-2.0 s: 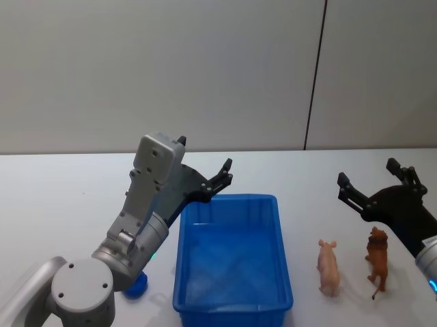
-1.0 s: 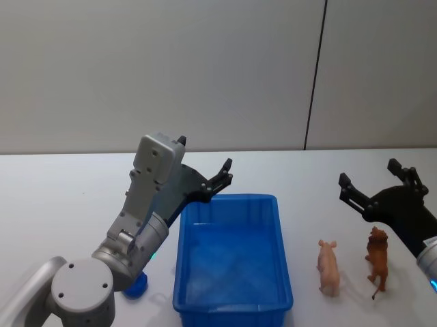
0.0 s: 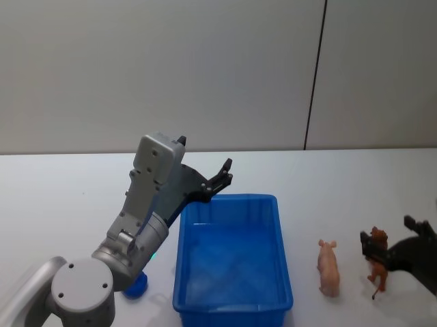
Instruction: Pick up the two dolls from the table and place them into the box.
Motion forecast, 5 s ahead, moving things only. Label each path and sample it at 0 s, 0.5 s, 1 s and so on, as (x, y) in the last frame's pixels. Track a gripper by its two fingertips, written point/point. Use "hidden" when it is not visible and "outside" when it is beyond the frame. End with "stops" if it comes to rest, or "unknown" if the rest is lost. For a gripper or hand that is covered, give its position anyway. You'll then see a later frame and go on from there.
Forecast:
brown toy lion: (378, 258) (378, 258) (378, 258) (378, 255) (376, 238) (357, 209) (315, 193) (259, 221) (227, 294) (224, 292) (224, 292)
robot's right gripper: (363, 238)/(404, 222) (365, 269)/(405, 254) (365, 281)/(400, 268) (371, 275)/(389, 270) (375, 258)/(386, 256) (357, 229)/(368, 225) (316, 217)/(326, 211) (260, 233)/(270, 224) (229, 251)/(254, 225) (245, 246)/(278, 217) (283, 248)/(318, 224)

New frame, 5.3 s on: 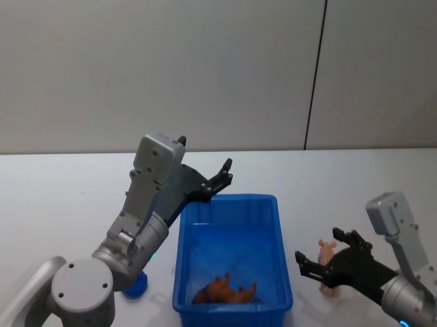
pink toy pig: (328, 268) (328, 268) (328, 268) (325, 262) (321, 245) (304, 204) (260, 236) (245, 257) (255, 266) (262, 272) (262, 272)
robot's left gripper: (184, 138)/(227, 160) (184, 138)/(227, 160) (184, 138)/(227, 160) (184, 138)/(227, 160) (184, 138)/(227, 160) (184, 138)/(227, 160) (184, 138)/(227, 160) (184, 138)/(227, 160) (184, 138)/(227, 160) (183, 138)/(227, 160) (161, 154)/(206, 174)
robot's right gripper: (298, 258)/(333, 235) (309, 277)/(343, 255) (311, 284)/(345, 264) (315, 279)/(335, 268) (317, 261)/(331, 253) (300, 222)/(314, 214) (258, 213)/(271, 203) (235, 231)/(262, 209) (266, 228)/(300, 204) (297, 226)/(332, 203) (307, 225)/(343, 203)

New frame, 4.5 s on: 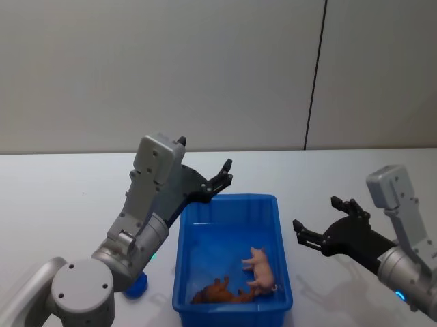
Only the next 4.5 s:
round blue knobbed toy: (134, 281) (134, 281) (134, 281) (134, 281) (134, 281) (133, 280) (132, 277) (133, 267) (142, 244) (176, 203)
robot's left gripper: (183, 138)/(227, 160) (161, 154)/(206, 174) (132, 194)/(177, 212) (114, 232)/(156, 251) (110, 250)/(149, 270) (114, 255)/(150, 276) (117, 260)/(147, 278) (121, 261)/(145, 276) (140, 232)/(157, 243) (175, 188)/(194, 203)
robot's right gripper: (297, 226)/(332, 203) (307, 225)/(343, 203) (310, 225)/(346, 202) stops

